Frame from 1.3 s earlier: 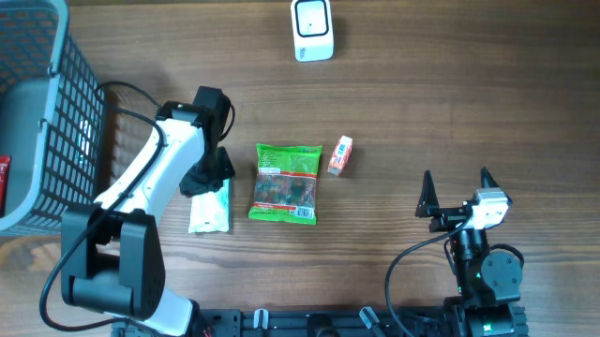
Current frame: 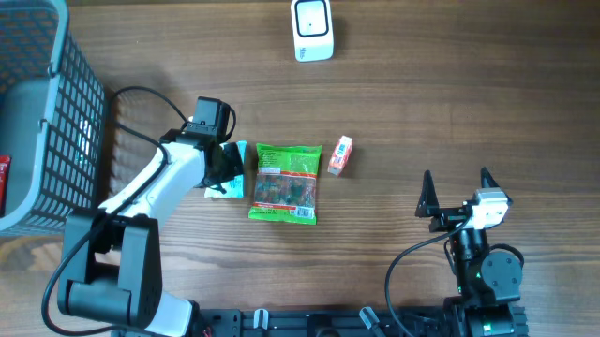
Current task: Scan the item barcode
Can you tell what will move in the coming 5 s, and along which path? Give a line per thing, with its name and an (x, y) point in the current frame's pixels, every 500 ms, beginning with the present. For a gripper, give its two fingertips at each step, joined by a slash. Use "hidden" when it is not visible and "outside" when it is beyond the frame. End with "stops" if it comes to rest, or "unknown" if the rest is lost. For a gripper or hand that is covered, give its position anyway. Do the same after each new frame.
slim green and white box: (82, 143) (82, 143) (82, 143) (82, 143) (82, 143) (79, 145) (60, 134) (28, 103) (59, 74) (228, 60) (289, 60)
robot's left gripper: (226, 172)/(227, 172) (75, 48)/(119, 25) outside/(30, 109) (36, 138)/(69, 124) (64, 141)/(93, 131) (62, 144)/(80, 138) (61, 151)/(74, 141) (48, 129)/(54, 122) (41, 55)/(48, 46) (250, 58)/(257, 55) (297, 48)/(299, 46)
robot's right gripper: (427, 172)/(479, 169) (427, 172)/(479, 169) (427, 172)/(479, 169) (427, 172)/(479, 169) (427, 172)/(479, 169) (427, 172)/(479, 169) (427, 172)/(479, 169) (427, 172)/(479, 169) (427, 172)/(479, 169) (416, 175)/(467, 164) (402, 158)/(449, 139)

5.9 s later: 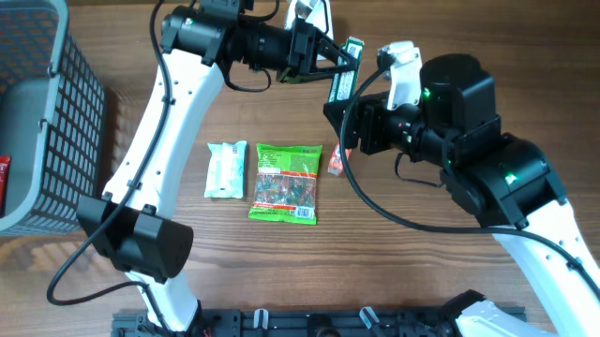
slim green and white box: (345, 73) (345, 73) (339, 71) (343, 70) (346, 68) (376, 86) hidden hidden (382, 156) stops
robot's left gripper: (351, 68)/(354, 66) (350, 69)/(355, 66) (350, 68)/(358, 63) (354, 67)/(357, 65) (351, 66)/(360, 62) (285, 35)/(302, 24) (262, 56)/(283, 44) (254, 57)/(277, 46) (254, 58)/(276, 47) (81, 40)/(118, 18) outside
robot's right gripper: (327, 107)/(360, 100) (333, 94)/(352, 91) (337, 94)/(347, 93) (325, 97)/(342, 95) (331, 98)/(340, 96) (366, 114)/(376, 113) (384, 131)/(393, 131) (380, 161)/(389, 161) (371, 176)/(401, 174) (387, 103)/(434, 106) (391, 78)/(437, 83)

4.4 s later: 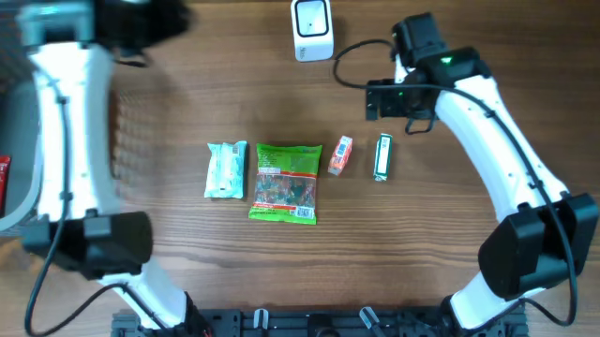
red stick sachet: (2, 183) (2, 183) (2, 183) (2, 183) hidden (6, 185) (20, 175) (52, 151) (51, 149) (40, 149) (46, 146)
robot's left gripper: (142, 32)/(177, 15) outside outside outside/(11, 151) outside/(23, 164) outside/(27, 179) (23, 184)/(45, 170) (56, 156)/(75, 143) (48, 156)/(71, 143) (31, 142)/(62, 128) (39, 154)/(61, 142)
robot's right gripper: (375, 107)/(422, 107) (391, 79)/(437, 84) stops

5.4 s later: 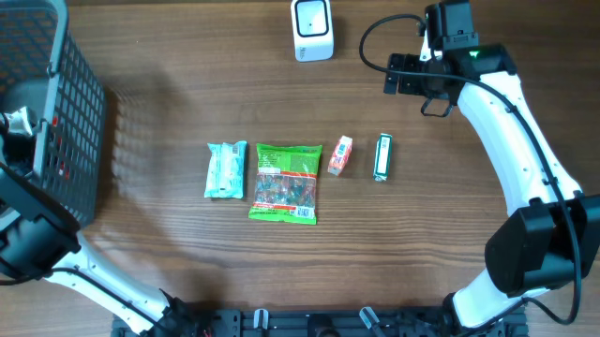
small red tissue pack: (340, 155) (340, 155) (340, 155) (340, 155) (340, 155) (340, 155) (340, 155) (340, 155) (340, 156) (344, 150) (352, 137)
red stick sachet: (59, 147) (149, 149) (222, 153) (232, 167) (236, 173) stops
robot's left gripper: (63, 160)/(63, 160) (86, 86)/(86, 86) (145, 127)/(191, 101) (140, 118)/(186, 92) (131, 129)/(179, 105) (152, 156)/(194, 131) (153, 150)/(194, 125) stops
robot's right gripper: (391, 78)/(437, 83) (391, 78)/(437, 83) (391, 78)/(437, 83) (391, 78)/(437, 83) (390, 70)/(436, 76) (384, 89)/(430, 95) (354, 120)/(384, 126) (328, 137)/(358, 142) (332, 144)/(356, 149) (341, 143)/(352, 144) (347, 127)/(354, 127)

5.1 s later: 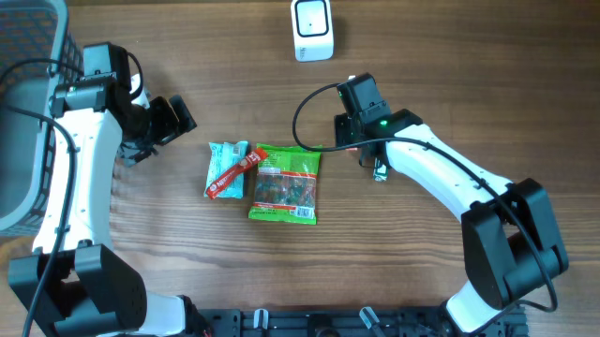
small red tissue pack: (352, 135) (352, 140) (352, 140) (340, 144) (333, 146) (333, 146) (333, 146) (345, 126) (397, 59) hidden hidden
robot's right gripper: (348, 127)/(354, 126) (349, 129)/(357, 129) (347, 130)/(354, 129) (322, 144)/(327, 143) (338, 121)/(365, 115) (342, 137)/(361, 131) (341, 144)/(351, 142) (349, 146)/(349, 146) (409, 89)/(410, 89) outside outside

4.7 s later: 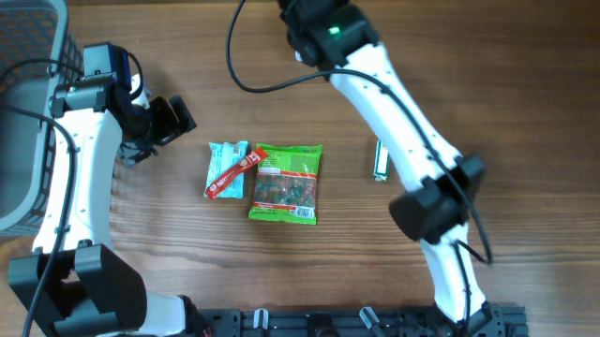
slim green and white box: (382, 156) (382, 156) (382, 156) (382, 156) (382, 156) (382, 156) (382, 156) (382, 156) (383, 153) (383, 145) (385, 139)
robot's right gripper: outside outside (317, 7)/(318, 6) (455, 59)/(456, 58) (486, 145)/(493, 146) (440, 119)/(474, 128) (372, 159)/(394, 159) (375, 153)/(394, 154) (379, 148)/(392, 148) (381, 140)/(390, 139) (389, 135)/(401, 131)

